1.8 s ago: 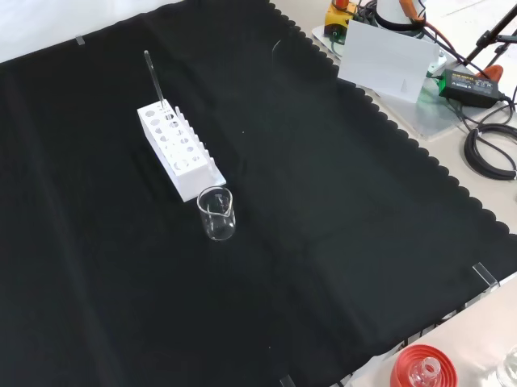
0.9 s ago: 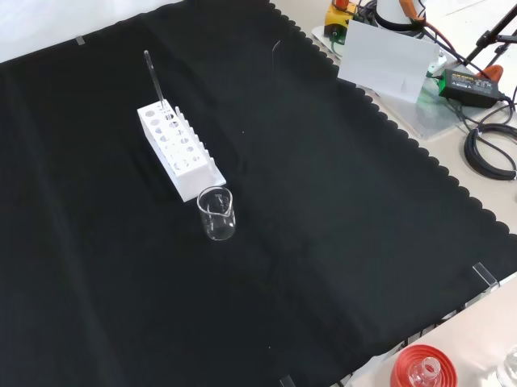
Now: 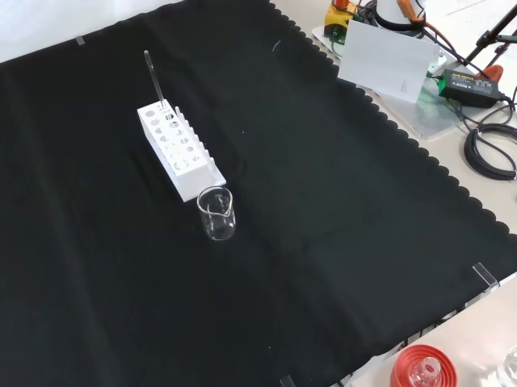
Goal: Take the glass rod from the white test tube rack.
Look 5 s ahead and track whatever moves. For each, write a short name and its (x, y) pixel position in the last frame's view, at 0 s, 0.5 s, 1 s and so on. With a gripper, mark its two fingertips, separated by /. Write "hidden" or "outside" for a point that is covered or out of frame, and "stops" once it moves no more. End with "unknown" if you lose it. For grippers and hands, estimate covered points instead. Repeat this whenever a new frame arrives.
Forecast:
black and white robot gripper: outside outside outside outside outside outside outside outside outside (111, 5)/(163, 10) (114, 24)/(165, 24)

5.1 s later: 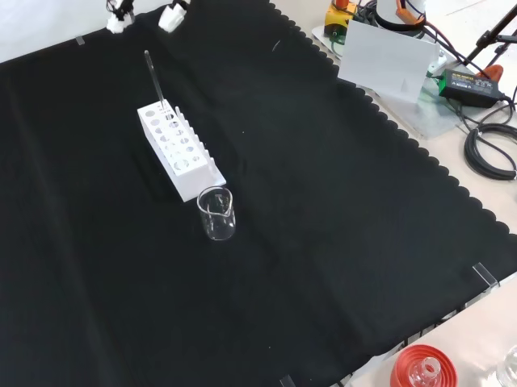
black and white robot gripper: (115, 30)/(166, 29) (120, 48)/(163, 44) (124, 60)/(166, 53) (130, 65)/(166, 59) (134, 71)/(165, 63) (135, 73)/(163, 65) (132, 74)/(157, 66) (131, 76)/(155, 68) (137, 79)/(161, 69) (142, 80)/(165, 69) (143, 80)/(166, 69)

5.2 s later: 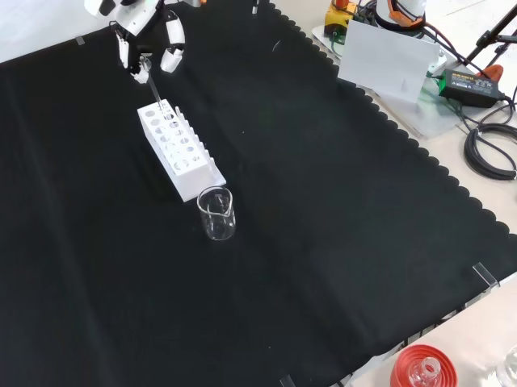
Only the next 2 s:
clear glass rod: (158, 95) (162, 92) (162, 84) (163, 72) (163, 51)
black and white robot gripper: (143, 81)/(166, 69) (150, 73)/(160, 69) (154, 64)/(164, 61) (157, 49)/(169, 47) (160, 25)/(172, 23)

